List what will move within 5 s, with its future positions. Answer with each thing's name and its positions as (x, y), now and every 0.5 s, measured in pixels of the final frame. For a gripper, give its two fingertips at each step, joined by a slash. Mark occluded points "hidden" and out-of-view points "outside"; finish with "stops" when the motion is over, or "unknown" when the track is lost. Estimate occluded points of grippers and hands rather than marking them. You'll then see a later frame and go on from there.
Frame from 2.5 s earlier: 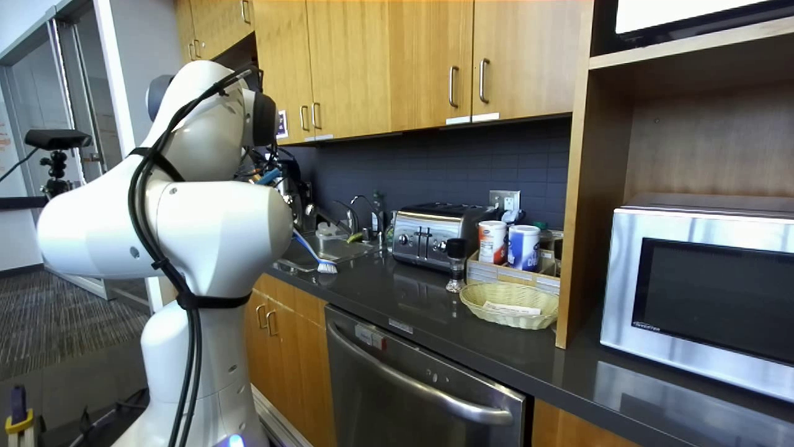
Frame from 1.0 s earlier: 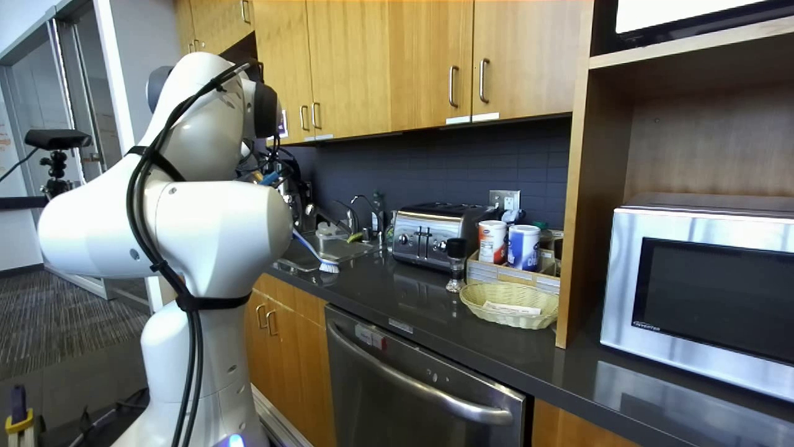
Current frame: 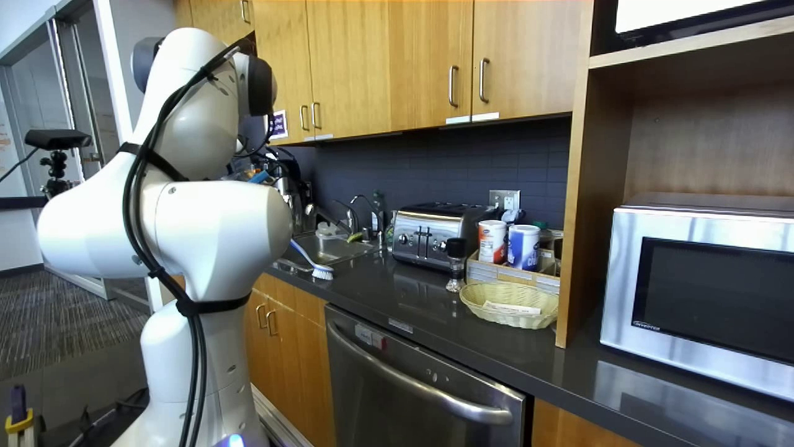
gripper: (293, 237)/(287, 241) (293, 238)/(287, 242) (289, 236)/(284, 241) (291, 236)/(286, 241) (299, 237)/(294, 242) (303, 239)/(298, 244) (306, 240)/(300, 245) (309, 238)/(303, 243) (307, 239)/(302, 244) (299, 240)/(293, 245) (300, 239)/(294, 244)

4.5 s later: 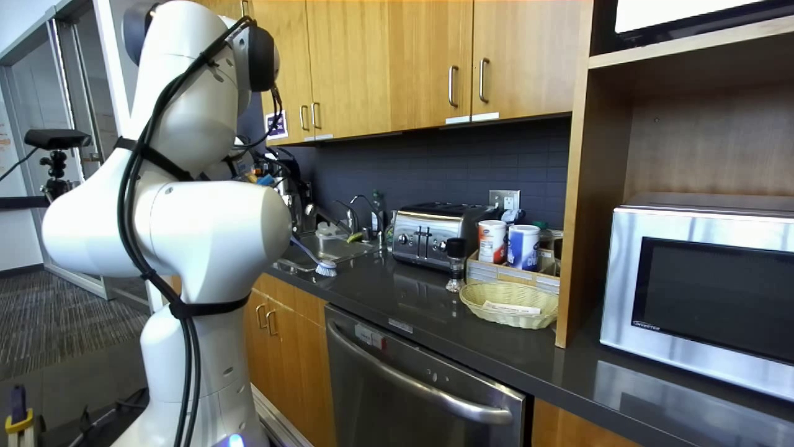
blue and white dish brush: (308, 250) (305, 247) (316, 244) (326, 240) (340, 240) (350, 240) (354, 244) (356, 248) (352, 251) (350, 253) (360, 259)
gripper: (300, 240)/(294, 245) (299, 239)/(294, 244) (311, 236)/(306, 241) (321, 233)/(316, 238) (333, 232)/(329, 238) (345, 231)/(341, 237) (348, 237)/(344, 242) (352, 245)/(348, 250) (350, 251)/(346, 256) (348, 259)/(343, 264) (350, 258)/(343, 266)

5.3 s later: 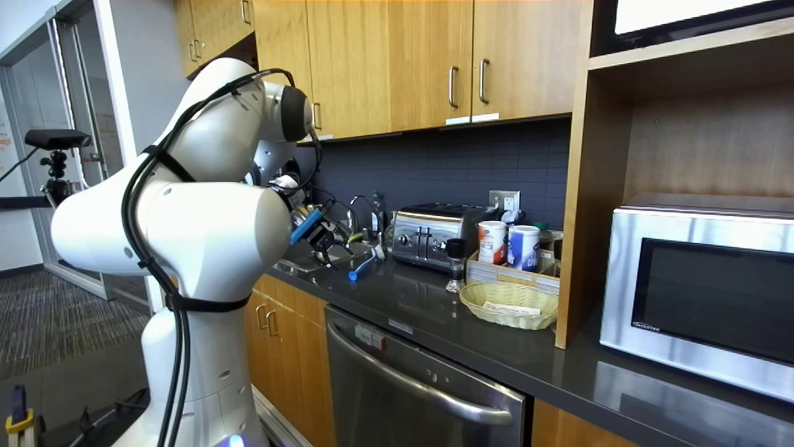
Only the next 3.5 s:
gripper: (352, 254)/(339, 268) (352, 248)/(334, 266) (353, 228)/(335, 245) (350, 222)/(330, 238) (347, 215)/(326, 230) (353, 218)/(331, 232) (361, 230)/(338, 241) (364, 234)/(340, 244)

